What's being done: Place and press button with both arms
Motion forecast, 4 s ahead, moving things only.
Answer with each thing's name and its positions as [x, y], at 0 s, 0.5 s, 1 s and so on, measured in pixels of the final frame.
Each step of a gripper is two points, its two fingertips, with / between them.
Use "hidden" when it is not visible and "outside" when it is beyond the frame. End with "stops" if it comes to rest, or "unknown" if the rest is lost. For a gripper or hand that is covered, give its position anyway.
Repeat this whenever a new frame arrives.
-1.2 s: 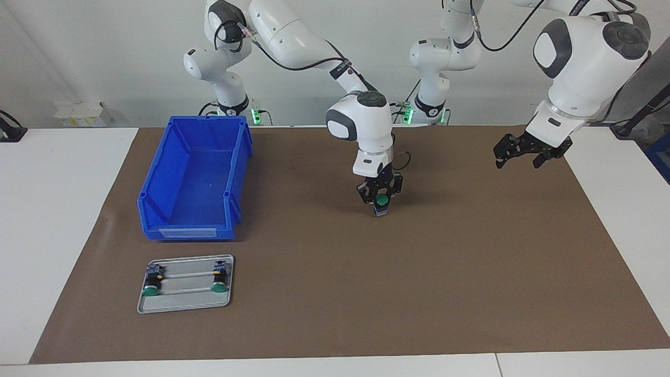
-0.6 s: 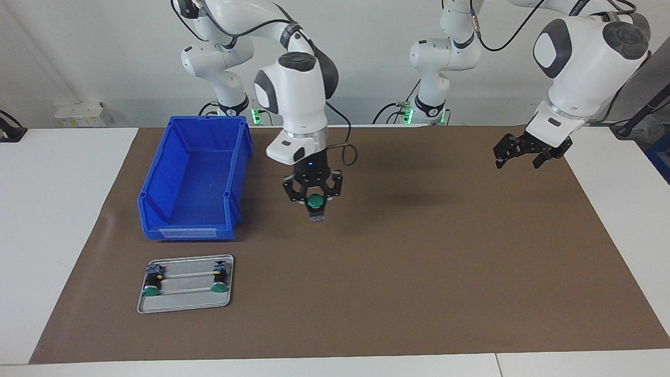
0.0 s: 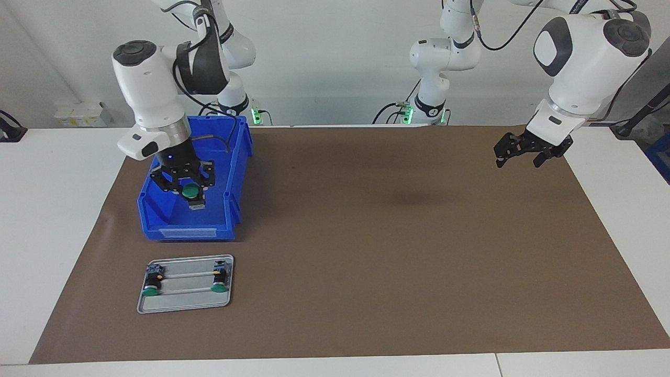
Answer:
robot's right gripper: [188, 199]/[203, 197] [186, 198]/[198, 196] [192, 206]/[203, 205] [187, 208]/[209, 206] [172, 193]/[203, 191] [150, 168]/[184, 169] [123, 138]/[161, 141] [127, 135]/[164, 139] [133, 136]/[170, 139]

